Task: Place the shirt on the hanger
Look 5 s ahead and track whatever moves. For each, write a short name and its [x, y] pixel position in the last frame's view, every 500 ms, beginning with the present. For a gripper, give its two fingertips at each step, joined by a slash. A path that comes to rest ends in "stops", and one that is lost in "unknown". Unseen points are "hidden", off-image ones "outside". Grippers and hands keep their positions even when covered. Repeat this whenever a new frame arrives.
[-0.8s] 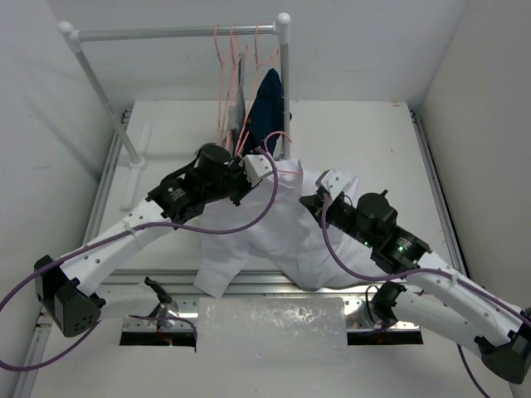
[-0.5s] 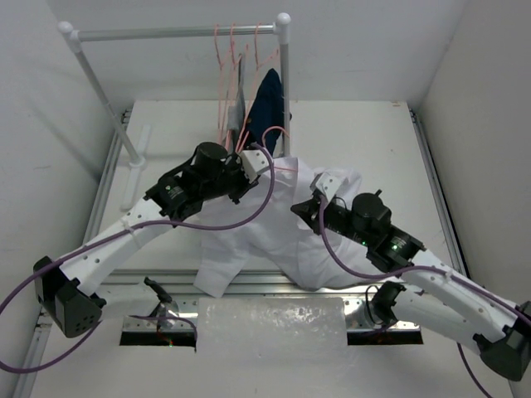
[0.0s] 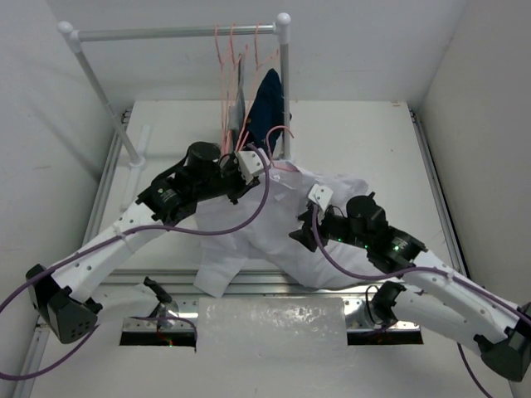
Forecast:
white shirt: [286, 226] [288, 232] [289, 236] [289, 238] [289, 239] [293, 239] [294, 239] [290, 240] [287, 240] [282, 242] [266, 238]
pink hanger with white shirt: [269, 166] [274, 181] [273, 194] [272, 197] [274, 198] [290, 202] [292, 205] [283, 209] [275, 212] [259, 217] [224, 216]
robot's left gripper: [259, 181]/[259, 181] [261, 191]/[261, 192] [260, 196]/[261, 197] [260, 202]/[260, 203] [260, 204]/[260, 205] [248, 198]/[249, 206] [238, 189]/[239, 212] [260, 184]/[257, 222] [264, 206]/[264, 213] [255, 216]/[255, 216] [204, 215]/[205, 215]
robot's right gripper: [290, 233]/[297, 219] [291, 197]/[294, 190] [279, 202]/[283, 192] [284, 199]/[290, 185] [278, 199]/[278, 199] [298, 200]/[298, 200] [299, 202]/[299, 202] [287, 208]/[287, 208] [280, 209]/[280, 209] [274, 221]/[278, 204] [278, 238]/[286, 203]

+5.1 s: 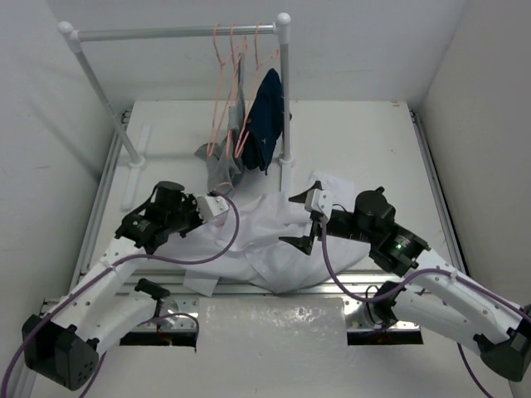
white shirt: [261, 237] [233, 231] [196, 204] [151, 169] [140, 152] [153, 145] [161, 146] [164, 149] [162, 149] [159, 149] [158, 149]
pink hanger with white shirt: [214, 216] [163, 202] [118, 155] [66, 104] [62, 79] [101, 67] [124, 70] [129, 75] stops
empty pink hanger: [223, 93] [222, 93] [220, 92] [209, 89] stops
grey garment on pink hanger: [229, 134] [229, 132] [229, 114] [226, 107] stops
robot's left gripper: [196, 216]/[196, 217] [158, 212]/[159, 213] [113, 169]/[113, 169] [54, 123]/[55, 123] [61, 91]/[62, 92] [104, 79]/[104, 79] [120, 86]/[121, 86] [123, 91]/[124, 91] [110, 93]/[146, 105] [97, 111]/[138, 122] [140, 193]/[161, 202]
robot's right gripper: [279, 236]/[288, 202] [283, 236]/[292, 200] [286, 234]/[298, 198] [288, 235]/[299, 199] [289, 233]/[301, 197] [288, 233]/[300, 198] [288, 234]/[299, 199] [287, 234]/[299, 199] [286, 228]/[300, 195] [292, 210]/[314, 189] [305, 210]/[330, 196]

